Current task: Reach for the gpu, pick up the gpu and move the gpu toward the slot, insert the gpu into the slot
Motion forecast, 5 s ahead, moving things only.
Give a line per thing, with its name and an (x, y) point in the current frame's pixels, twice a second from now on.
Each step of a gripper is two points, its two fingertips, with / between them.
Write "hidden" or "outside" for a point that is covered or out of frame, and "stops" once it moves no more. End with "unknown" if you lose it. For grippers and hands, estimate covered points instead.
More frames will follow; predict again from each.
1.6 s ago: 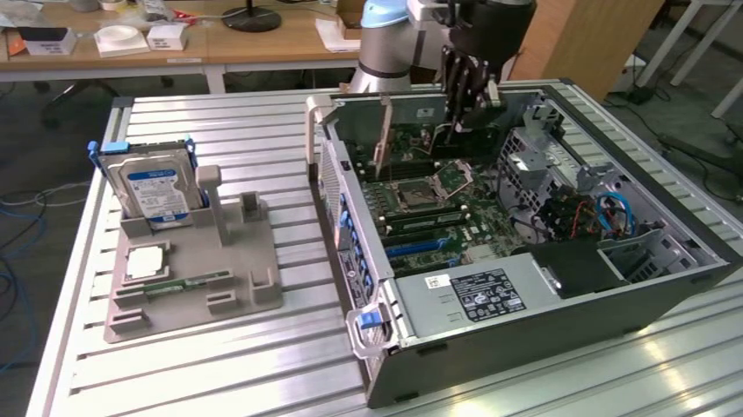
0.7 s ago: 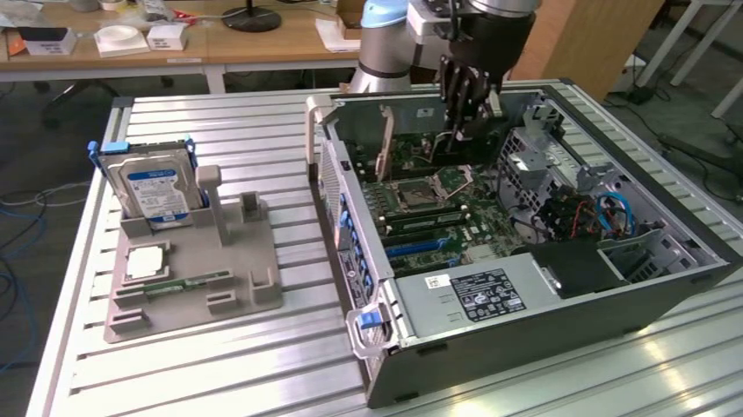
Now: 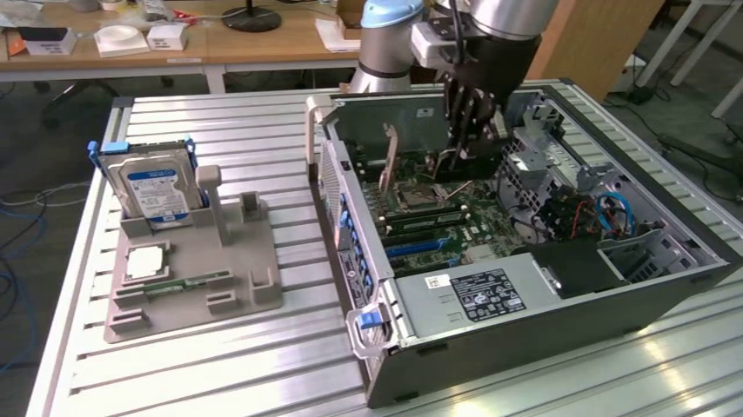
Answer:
graphics card: (441, 168) (442, 177) (442, 184) (440, 189) (439, 194) (438, 198) (437, 203) (435, 207) (432, 211) (430, 215) (428, 218)
gripper: (452, 161)/(457, 169) (453, 170)/(458, 179) (452, 175)/(457, 184) (451, 181)/(455, 190) (448, 186)/(453, 195) (447, 191)/(451, 200) (446, 195)/(450, 204) (444, 199)/(449, 208) (441, 204)/(445, 213) (437, 207)/(441, 216) (437, 211)/(441, 220)

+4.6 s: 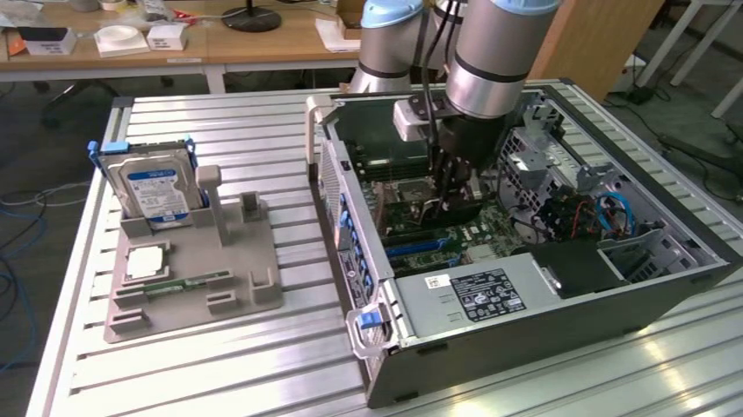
graphics card: (430, 215) (428, 218) (426, 221) (425, 223) (423, 226) (422, 228) stops
gripper: (437, 208)/(441, 217) (437, 212)/(441, 221) (435, 215)/(440, 224) (434, 218)/(438, 228) (430, 220)/(434, 230) (428, 222)/(432, 231) (427, 223)/(431, 233) stops

